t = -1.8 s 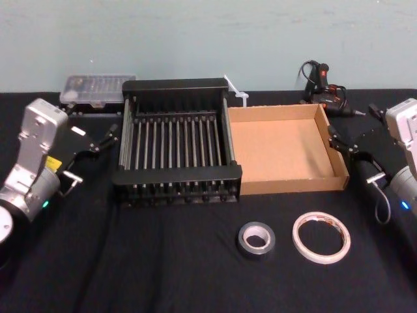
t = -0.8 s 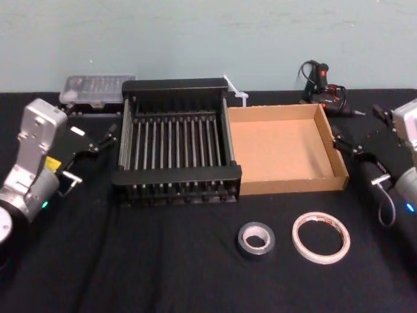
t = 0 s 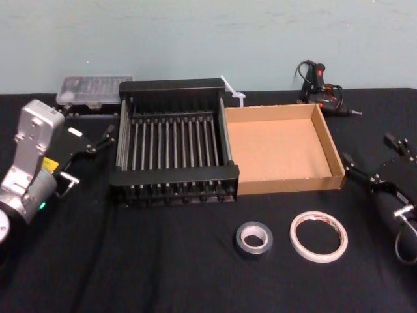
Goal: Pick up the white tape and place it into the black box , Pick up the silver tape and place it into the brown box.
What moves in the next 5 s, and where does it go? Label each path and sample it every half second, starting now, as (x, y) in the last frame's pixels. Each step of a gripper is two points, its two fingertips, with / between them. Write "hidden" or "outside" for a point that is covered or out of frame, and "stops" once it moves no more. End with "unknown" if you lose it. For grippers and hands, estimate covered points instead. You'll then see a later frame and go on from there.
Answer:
white tape roll: (319, 237) (319, 237) (319, 237) (319, 237) (319, 237) (319, 237) (319, 237) (320, 238) (322, 238) (325, 237) (328, 236)
robot's right gripper: (348, 156)/(387, 139) (342, 185)/(380, 167) (335, 204)/(372, 187) (330, 217)/(365, 201) (327, 223)/(361, 207) (326, 225)/(359, 209) (325, 226)/(359, 210) (326, 226)/(359, 210) (332, 222)/(352, 213) (341, 220)/(346, 217) (342, 219)/(346, 218)

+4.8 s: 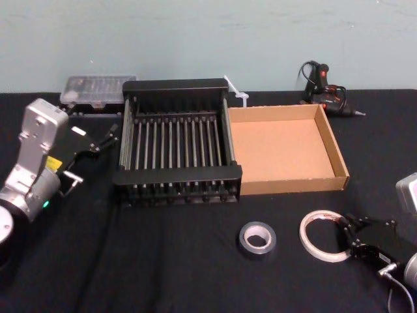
white tape roll: (328, 236) (328, 236) (327, 231) (328, 227) (328, 217) (332, 207) (326, 201) (309, 182) (284, 164) (259, 147) (235, 132)
robot's right gripper: (342, 219)/(346, 218) (342, 219)/(346, 218) (341, 214)/(345, 212) (343, 209)/(347, 207) (346, 198)/(350, 196) (351, 189)/(355, 187) (346, 182)/(350, 180) (328, 164)/(332, 162) (302, 143)/(306, 141) (280, 126)/(284, 124) (252, 115)/(255, 112)

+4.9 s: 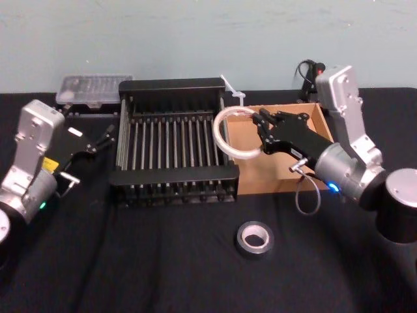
white tape roll: (239, 132) (219, 130) (205, 122) (192, 114) (192, 124) (193, 147) (193, 151) stops
robot's right gripper: (258, 115)/(262, 113) (234, 112)/(238, 109) (212, 102)/(216, 99) (205, 97)/(209, 94) (206, 97)/(210, 95) (203, 99)/(213, 92) (194, 104)/(219, 87) (192, 106)/(222, 86) (198, 109)/(228, 88) (209, 115)/(241, 93) (228, 126)/(260, 104)

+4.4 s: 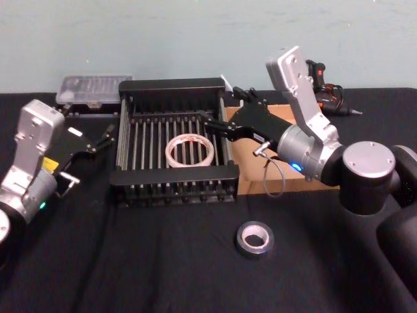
robot's right gripper: (205, 113)/(237, 92) (224, 124)/(257, 102) (245, 140)/(279, 118) (270, 188)/(304, 166) (270, 212)/(303, 190) (265, 225)/(298, 203) (259, 226)/(290, 204) (259, 232)/(290, 211) (258, 232)/(289, 211) (259, 230)/(287, 212) (267, 225)/(281, 216)

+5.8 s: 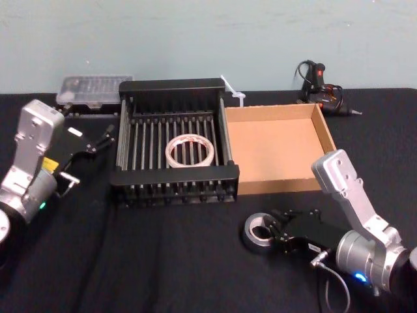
silver tape roll: (262, 233) (270, 216) (280, 197) (292, 177) (296, 160) (295, 148) (292, 141) (289, 135) (289, 142) (287, 153) (287, 153)
robot's right gripper: (269, 219)/(274, 215) (274, 207)/(279, 203) (291, 182)/(297, 179) (303, 166)/(309, 163) (309, 148)/(315, 146) (308, 136)/(313, 135) (300, 128)/(306, 126) (297, 124)/(303, 122) (294, 125)/(305, 122) (286, 127)/(312, 119) (283, 129)/(317, 119)

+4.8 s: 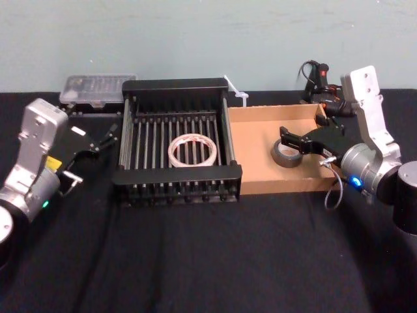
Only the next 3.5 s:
robot's right gripper: (283, 129)/(316, 119) (287, 129)/(322, 119) (294, 140)/(332, 128) (298, 149)/(337, 137) (298, 154)/(337, 143) stops

